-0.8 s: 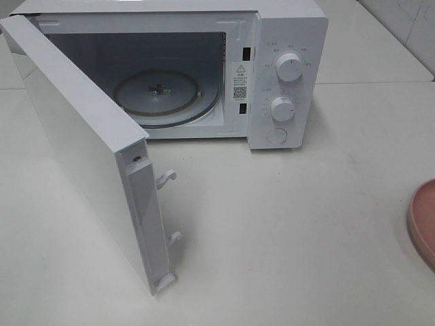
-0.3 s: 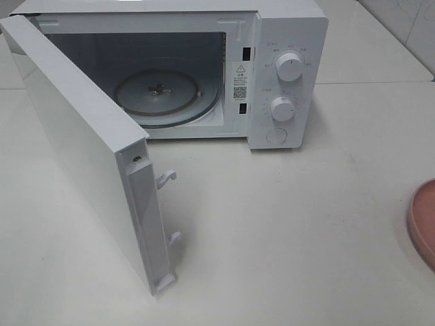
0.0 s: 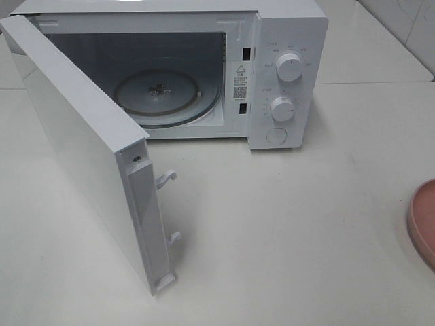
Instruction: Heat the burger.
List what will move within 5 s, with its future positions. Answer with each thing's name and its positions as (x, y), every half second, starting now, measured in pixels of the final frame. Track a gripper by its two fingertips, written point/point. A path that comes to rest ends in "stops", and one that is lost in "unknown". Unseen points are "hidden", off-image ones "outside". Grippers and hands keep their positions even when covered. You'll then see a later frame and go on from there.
white microwave door: (87, 147) (87, 147) (87, 147) (87, 147) (90, 145) (94, 142) (138, 104) (139, 88) stops
black robot gripper: outside outside outside outside outside (41, 93)/(50, 124) (84, 89)/(92, 119) (133, 79)/(149, 103) (192, 84)/(207, 108) (235, 71)/(251, 98) (223, 138)/(221, 174)

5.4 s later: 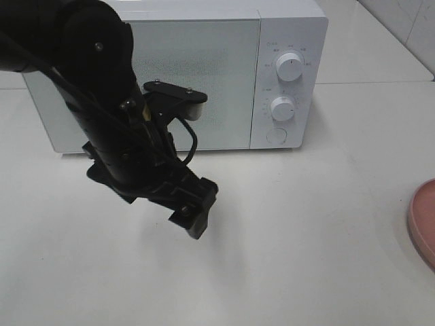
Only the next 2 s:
black robot gripper: (213, 192)/(196, 236) (113, 136)/(103, 186) outside outside outside

